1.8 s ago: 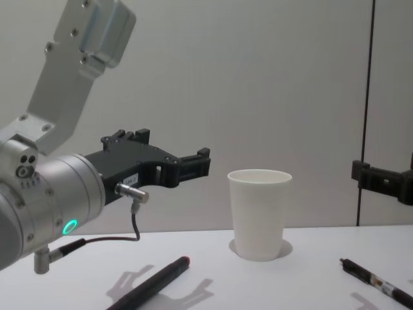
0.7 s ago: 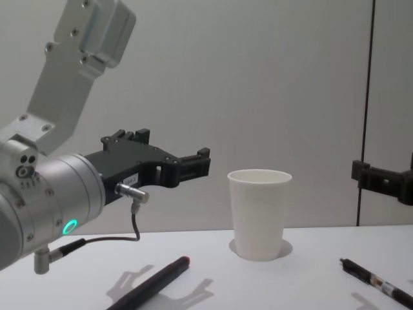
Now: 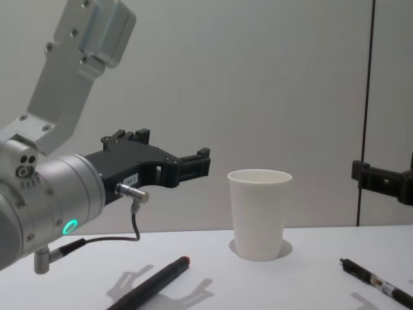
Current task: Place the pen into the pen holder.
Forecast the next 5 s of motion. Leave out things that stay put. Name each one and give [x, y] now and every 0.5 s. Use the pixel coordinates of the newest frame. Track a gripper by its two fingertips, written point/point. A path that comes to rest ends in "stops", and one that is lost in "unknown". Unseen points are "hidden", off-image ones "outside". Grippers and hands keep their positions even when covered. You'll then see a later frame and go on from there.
right gripper: [356, 169]/[412, 159] [356, 169]/[412, 159] [356, 169]/[412, 159] [354, 171]/[412, 161] [369, 183]/[412, 172] [391, 202]/[412, 192] [390, 223]/[412, 213] [384, 243]/[412, 234] [377, 263]/[412, 252] [363, 280]/[412, 266] [355, 286]/[412, 271]

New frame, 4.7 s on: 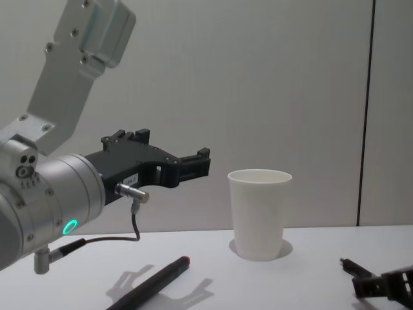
right gripper: [356, 286]/[412, 271] [355, 286]/[412, 271] [353, 286]/[410, 271] [351, 281]/[408, 268] [350, 273]/[406, 261] [350, 275]/[406, 263] [348, 282]/[405, 269] [349, 285]/[404, 272] [351, 285]/[403, 273] [353, 284]/[402, 273] [357, 284]/[395, 275]

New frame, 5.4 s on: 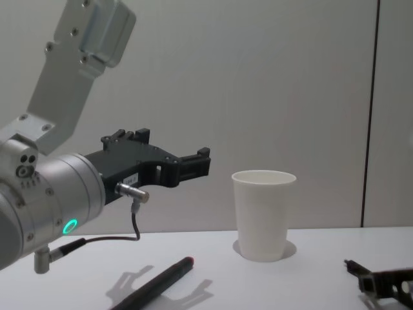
thin black pen: [384, 287] [384, 287] [392, 287] [397, 287] [394, 284] [379, 249] [361, 198] [340, 147] [314, 107] [288, 103] [265, 111]
right gripper: [361, 284]/[387, 276] [366, 283]/[379, 278] [379, 280]/[391, 276] [385, 280]/[397, 275] [381, 276]/[394, 271] [367, 243]/[380, 236] [350, 191]/[364, 184] [330, 139]/[343, 132] [302, 100]/[316, 94] [278, 97]/[291, 91] [256, 105]/[268, 99]

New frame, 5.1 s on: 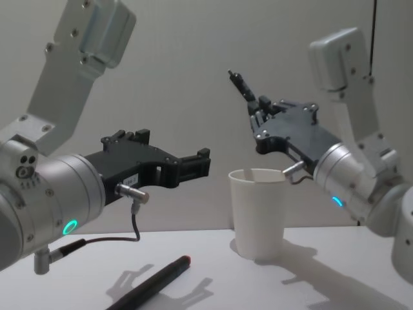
thin black pen: [260, 113] [244, 129] hidden hidden hidden [244, 197] stops
right gripper: [252, 107]/[264, 101] [236, 123]/[248, 118] [225, 131]/[245, 120] [213, 139]/[243, 123] [209, 140]/[254, 115] [226, 122]/[276, 99] [252, 110]/[304, 89] [279, 119]/[333, 101] [314, 132]/[370, 118] [339, 147]/[396, 136] [352, 162]/[411, 152]

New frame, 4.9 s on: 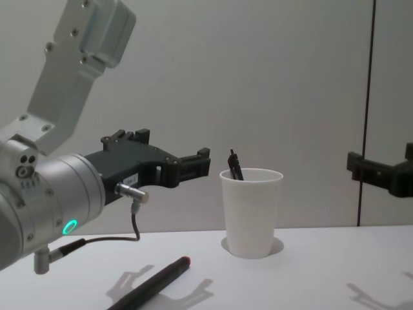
left gripper: [145, 134]/[206, 154] [145, 134]/[206, 154] [144, 140]/[204, 160] [137, 157]/[196, 177] [123, 195]/[181, 216] [117, 242]/[175, 263] [116, 273]/[173, 294] [117, 279]/[173, 301] [117, 284]/[174, 304] [115, 285]/[170, 304] [114, 285]/[170, 303]
right gripper: [352, 160]/[410, 150] [356, 169]/[412, 159] stops

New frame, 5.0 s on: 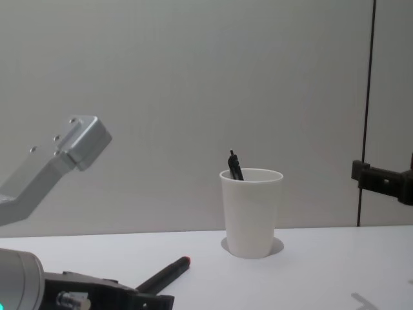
black marker with red ends: [146, 290] [148, 290] [150, 291] [154, 272] [160, 224] [167, 176] [186, 142] [219, 137] [242, 139] [261, 139] [280, 140]
left gripper: [114, 285]/[170, 303] [122, 287]/[162, 301] [130, 289]/[153, 299] [137, 272]/[151, 279] [144, 226]/[157, 231] [150, 180]/[164, 183] [169, 148]/[183, 150] [200, 143]/[215, 146] [222, 145]/[236, 150] [240, 145]/[254, 151] [257, 146]/[271, 152]

